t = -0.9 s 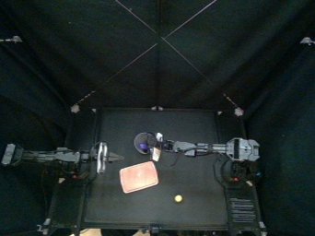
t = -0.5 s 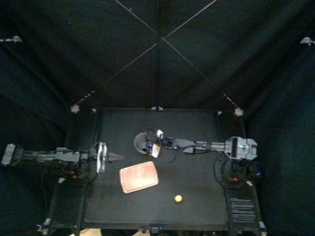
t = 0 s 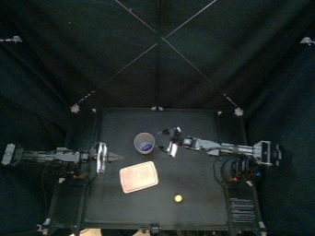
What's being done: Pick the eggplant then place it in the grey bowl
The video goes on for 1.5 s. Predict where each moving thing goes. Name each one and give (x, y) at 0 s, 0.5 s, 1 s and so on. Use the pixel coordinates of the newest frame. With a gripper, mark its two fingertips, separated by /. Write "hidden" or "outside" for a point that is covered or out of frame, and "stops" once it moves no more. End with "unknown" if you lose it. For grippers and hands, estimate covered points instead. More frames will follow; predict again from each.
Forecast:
right gripper: (157, 133)/(156, 145) (186, 146)/(185, 160) (190, 149)/(191, 163) (192, 151)/(193, 164)

